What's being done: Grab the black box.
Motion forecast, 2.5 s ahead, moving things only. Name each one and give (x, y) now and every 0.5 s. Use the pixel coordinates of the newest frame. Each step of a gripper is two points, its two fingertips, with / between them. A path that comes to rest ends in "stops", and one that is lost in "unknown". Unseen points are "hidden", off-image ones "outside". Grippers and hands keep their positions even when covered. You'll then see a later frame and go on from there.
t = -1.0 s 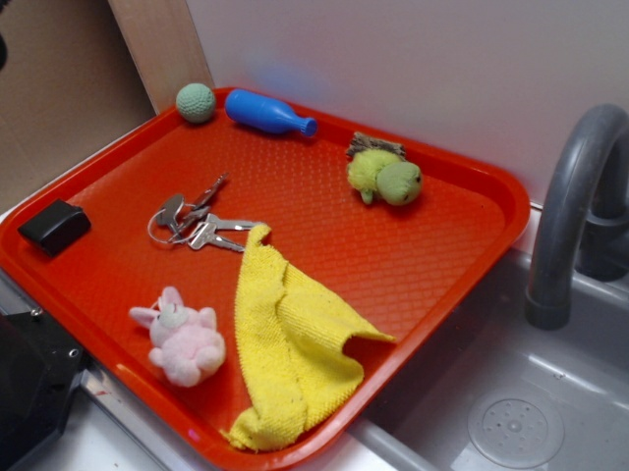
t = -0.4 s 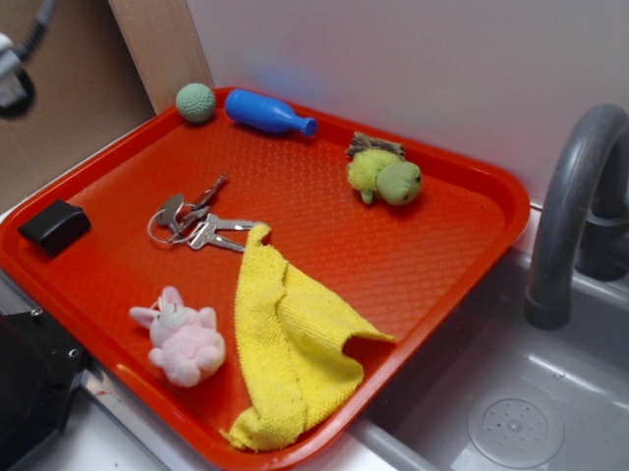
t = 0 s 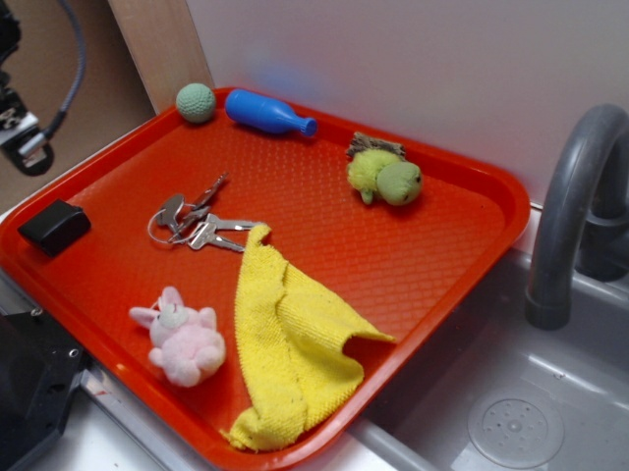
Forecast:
black box: (55, 227) (55, 227) (55, 227) (54, 226) (51, 224) (17, 150)
robot gripper: outside outside outside (30, 248)/(52, 210) (42, 241)/(58, 211) (13, 164)/(28, 137)

